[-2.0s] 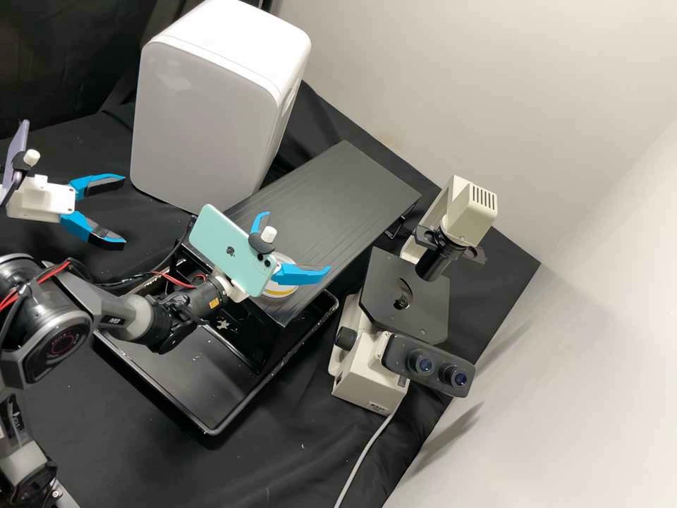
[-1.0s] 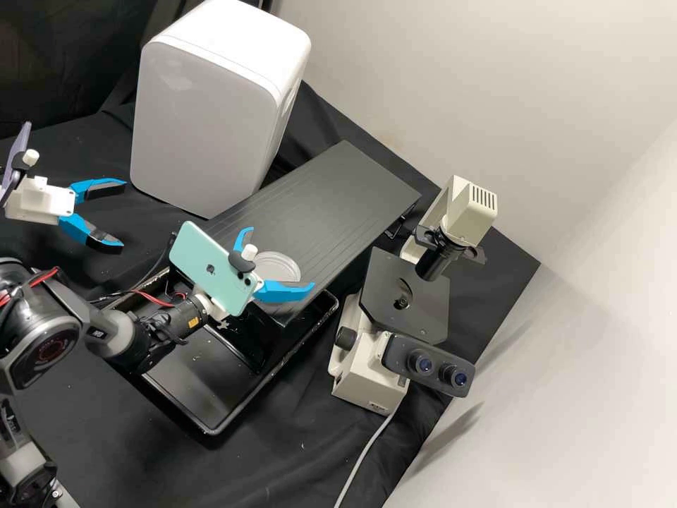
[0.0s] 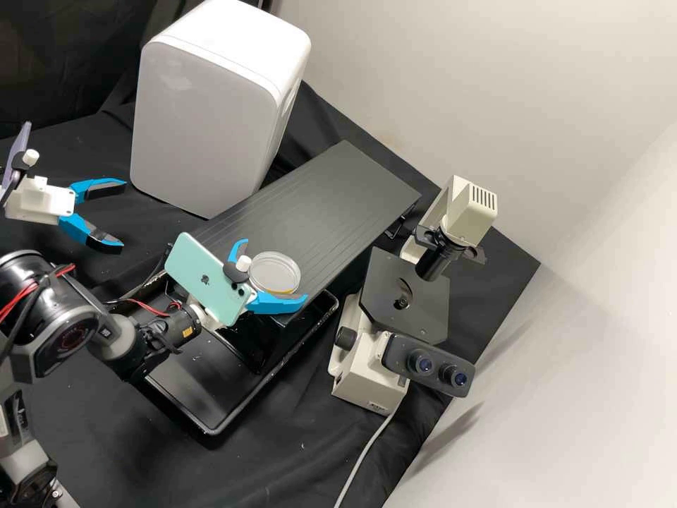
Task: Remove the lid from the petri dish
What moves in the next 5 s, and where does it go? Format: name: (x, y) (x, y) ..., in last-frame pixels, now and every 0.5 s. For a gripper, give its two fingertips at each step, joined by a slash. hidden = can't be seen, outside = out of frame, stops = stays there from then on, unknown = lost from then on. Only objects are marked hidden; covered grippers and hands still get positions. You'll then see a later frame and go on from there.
robot's right gripper: (302, 302)/(243, 245) (311, 304)/(253, 246) (314, 304)/(256, 245) (309, 290)/(266, 247) (309, 290)/(266, 247) (310, 290)/(267, 246) (321, 275)/(276, 227) (304, 255)/(257, 212) (309, 265)/(245, 208) (308, 276)/(248, 220) (301, 286)/(242, 231)

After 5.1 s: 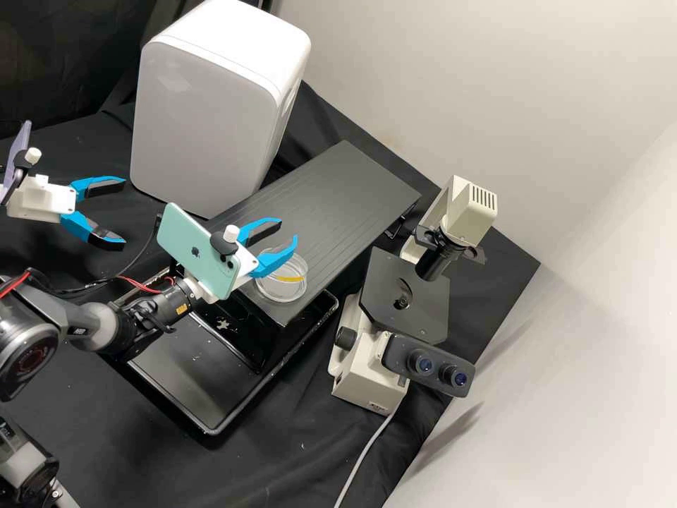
robot's right gripper: (304, 255)/(257, 212) (309, 265)/(245, 208) (306, 281)/(246, 226) (301, 286)/(241, 232) (315, 294)/(259, 238) (320, 288)/(264, 233) (316, 280)/(274, 241) (319, 288)/(263, 236) (320, 289)/(264, 236) (319, 288)/(262, 235) (312, 278)/(254, 229)

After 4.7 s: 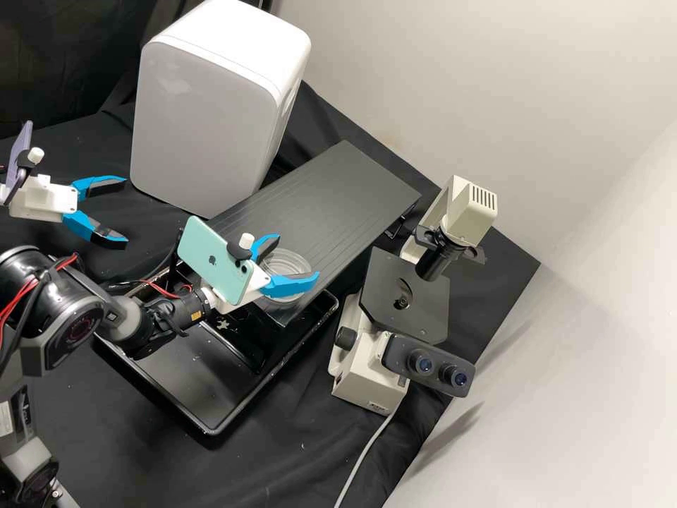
clear petri dish lid: (286, 269) (286, 269) (284, 268) (282, 267) (282, 267) (282, 267) (282, 267) (282, 267) (282, 267) (282, 266) (273, 258)
robot's right gripper: (315, 279)/(274, 240) (320, 289)/(264, 236) (320, 289)/(263, 236) (313, 277)/(255, 228) (312, 281)/(255, 232) (308, 273)/(266, 237) (310, 275)/(267, 238) (303, 262)/(259, 226) (284, 246)/(237, 214) (282, 249)/(234, 217) (288, 261)/(226, 217)

